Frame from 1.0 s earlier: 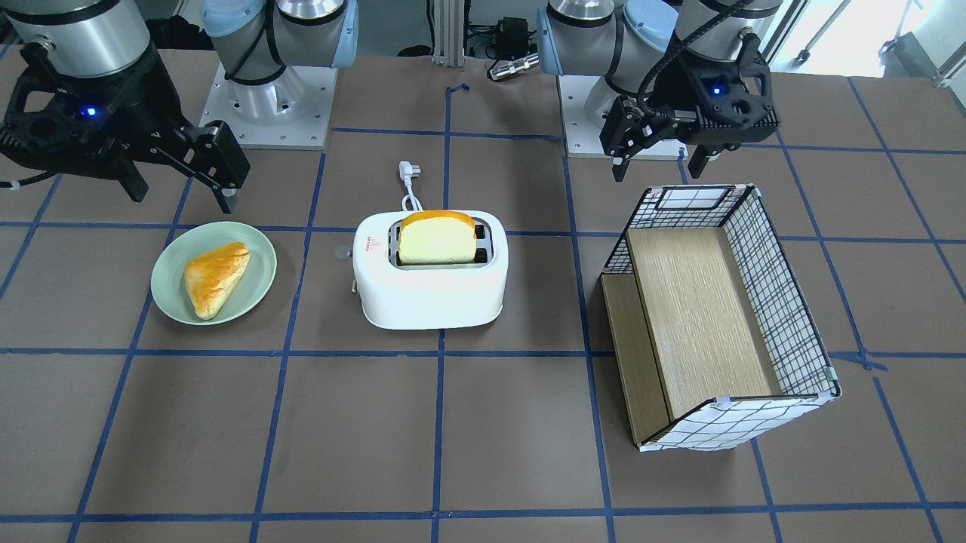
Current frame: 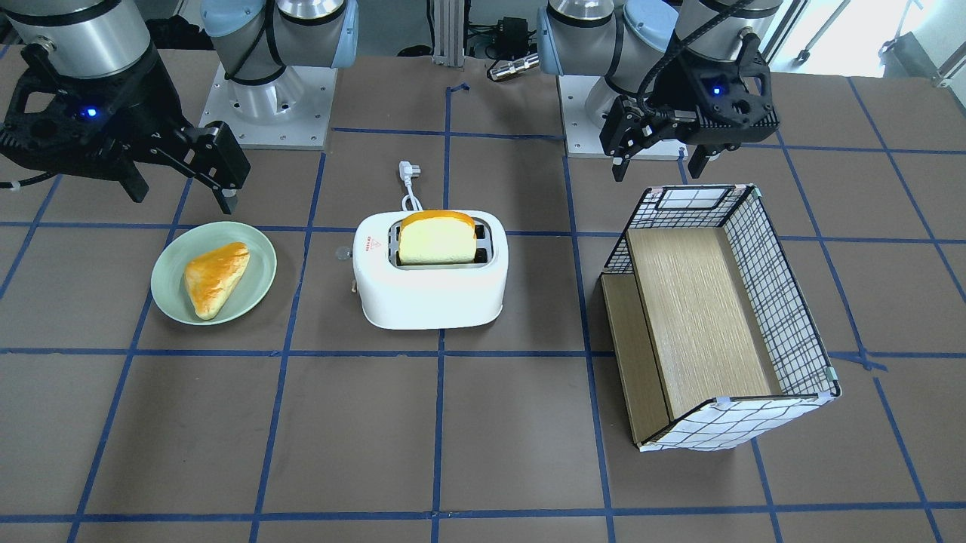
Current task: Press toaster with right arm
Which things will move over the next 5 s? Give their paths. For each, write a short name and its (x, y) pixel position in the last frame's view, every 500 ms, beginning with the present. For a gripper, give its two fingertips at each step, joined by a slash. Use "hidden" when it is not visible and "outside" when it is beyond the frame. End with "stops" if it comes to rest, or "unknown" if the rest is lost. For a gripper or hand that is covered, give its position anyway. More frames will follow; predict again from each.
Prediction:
robot's right gripper: (229, 207)/(148, 198) (229, 207)/(157, 200) (248, 203)/(204, 201) (281, 187)/(281, 187) (297, 198)/(297, 198) (324, 212)/(323, 212) (336, 230)/(336, 230) (340, 237)/(340, 237) (340, 242)/(340, 242) (342, 251)/(342, 251) (343, 257)/(343, 257)

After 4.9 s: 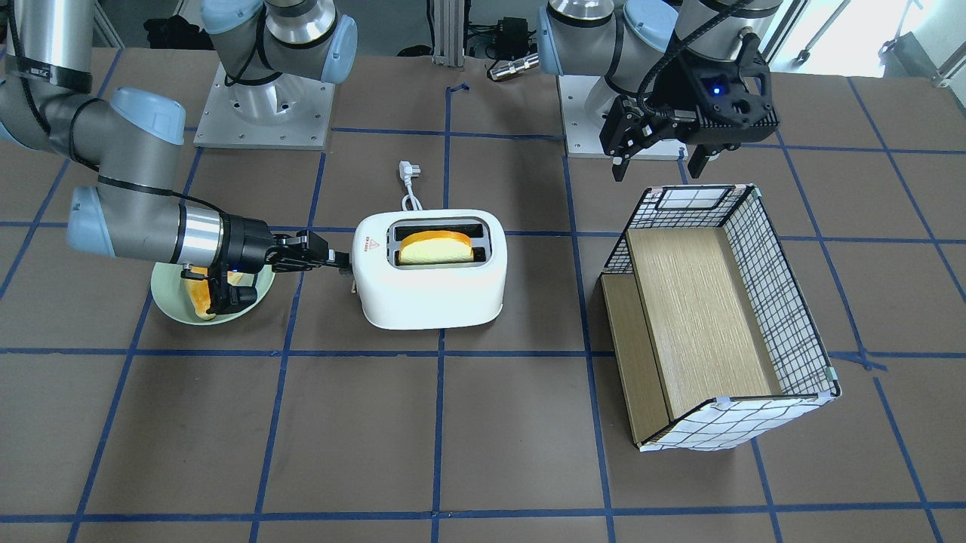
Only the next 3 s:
robot's right gripper: (343, 256)/(343, 257) (342, 258)/(341, 258) (311, 251)/(311, 251) (228, 227)/(226, 227) (170, 200)/(119, 194) (178, 205)/(94, 192) (183, 208)/(100, 196)

